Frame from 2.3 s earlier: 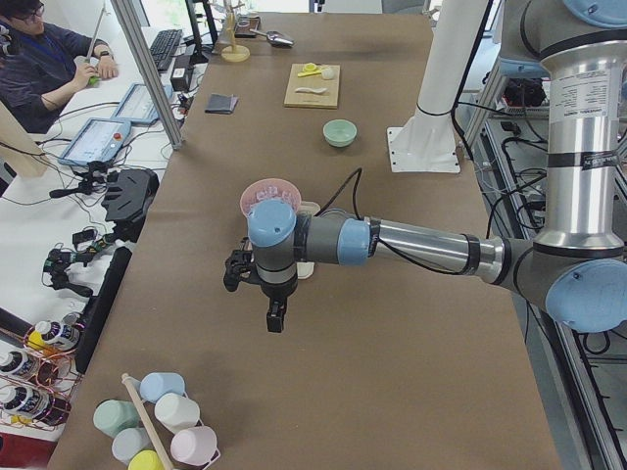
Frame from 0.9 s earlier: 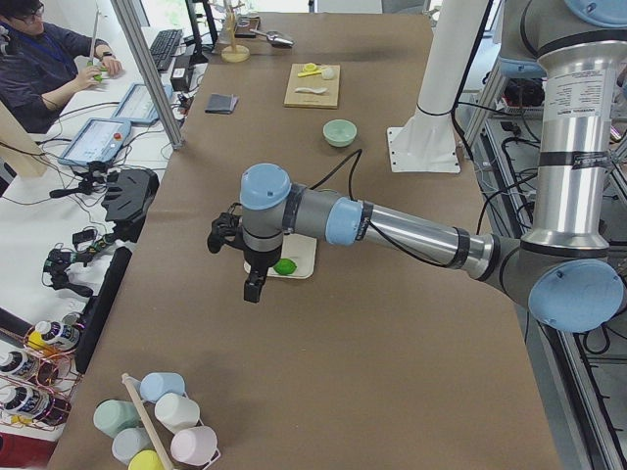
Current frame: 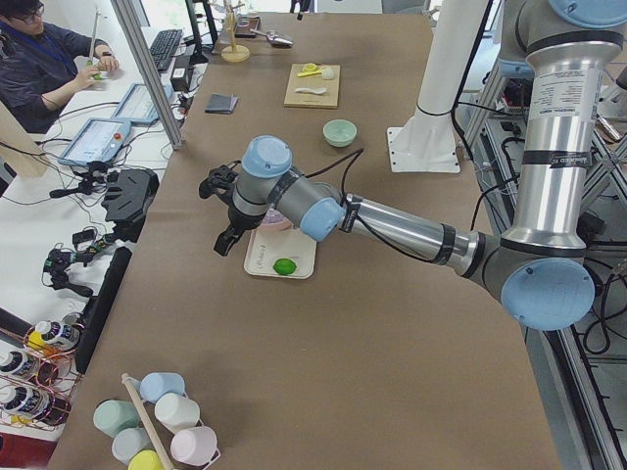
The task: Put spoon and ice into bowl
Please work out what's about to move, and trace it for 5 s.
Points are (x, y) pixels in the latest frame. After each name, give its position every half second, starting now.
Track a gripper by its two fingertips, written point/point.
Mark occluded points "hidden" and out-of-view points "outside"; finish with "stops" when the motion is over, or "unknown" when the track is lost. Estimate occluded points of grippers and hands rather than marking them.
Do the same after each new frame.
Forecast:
clear ice cube: hidden (266, 197) (266, 197) (266, 197) (266, 197) (266, 197) (266, 197) (267, 195) (268, 191) (269, 187) (279, 175)
robot's left gripper: (229, 243)/(250, 220) (247, 213)/(263, 191) (264, 198)/(276, 179) (269, 196)/(279, 179) (268, 197)/(277, 182) (268, 197)/(276, 184) (267, 199)/(275, 185) (269, 198)/(277, 185) (270, 196)/(276, 187) (271, 192)/(275, 186) (267, 175)/(271, 169)
robot's right gripper: (298, 27)/(292, 20) (297, 50)/(294, 41) (298, 61)/(296, 51) stops

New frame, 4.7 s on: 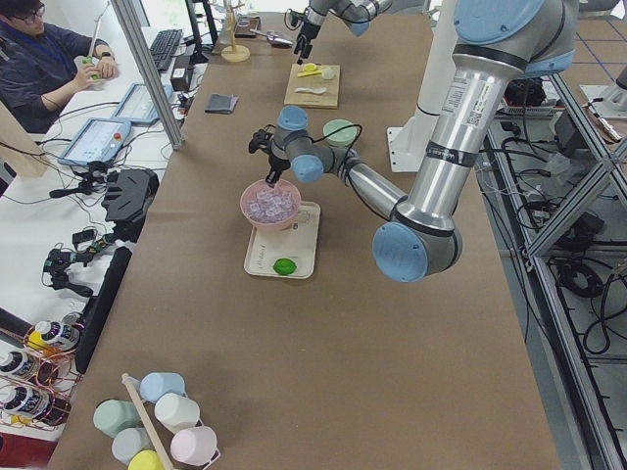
clear ice cube: (269, 185) (287, 168) (304, 151) (321, 144) (339, 137) stops
robot's left gripper: (271, 186)/(275, 181) (268, 166)/(271, 160) (299, 147)/(300, 139) (330, 126)/(331, 119) (334, 133)/(334, 124) (325, 130)/(329, 108) (282, 163)/(288, 141) (256, 219)/(269, 198) (255, 230)/(268, 208) stops
robot's right gripper: (300, 64)/(296, 54) (300, 65)/(297, 55) (300, 67)/(296, 57) (300, 69)/(296, 58) (300, 69)/(296, 59) (300, 69)/(297, 59) (302, 75)/(301, 65) (306, 86)/(307, 76) (310, 93)/(310, 85) (310, 94)/(310, 90) (308, 93)/(308, 93)

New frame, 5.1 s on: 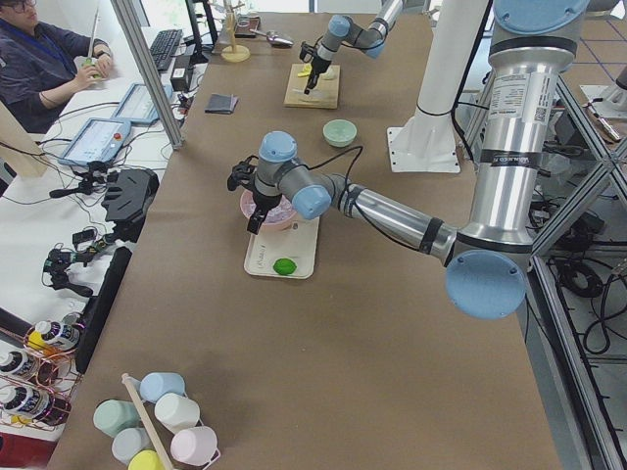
white spoon: (308, 91) (317, 101) (326, 110) (334, 119) (334, 122) (335, 126) stops
robot's left gripper: (254, 232)/(267, 210) (253, 234)/(266, 212) (251, 233)/(265, 211) (249, 232)/(263, 210) (248, 232)/(261, 210) (240, 249)/(255, 226) (247, 301)/(265, 273) (261, 349)/(275, 314) (268, 356)/(279, 320) (281, 360)/(290, 323) (295, 357)/(304, 319)
robot's right gripper: (307, 94)/(307, 93) (310, 105)/(311, 104) (325, 117)/(326, 116) (331, 119)/(331, 118) (327, 119)/(330, 109) (307, 102)/(310, 90) (291, 71)/(290, 57) (291, 31)/(285, 20) (313, 12)/(308, 3) (325, 9)/(322, 1) (327, 8)/outside

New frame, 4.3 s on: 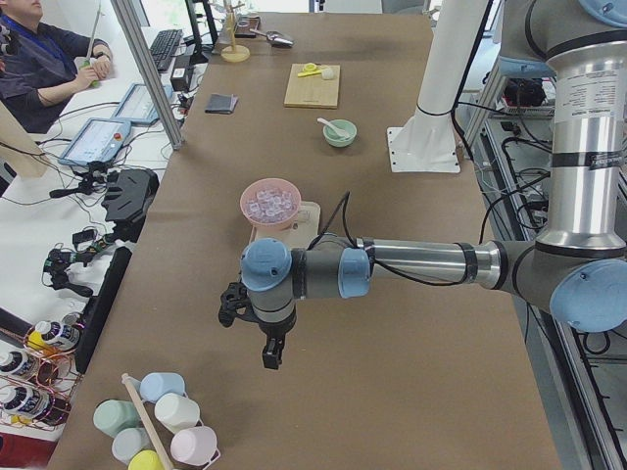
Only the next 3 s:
robot's left gripper: (277, 361)/(287, 324) (292, 357)/(301, 320) (297, 356)/(305, 319) stops

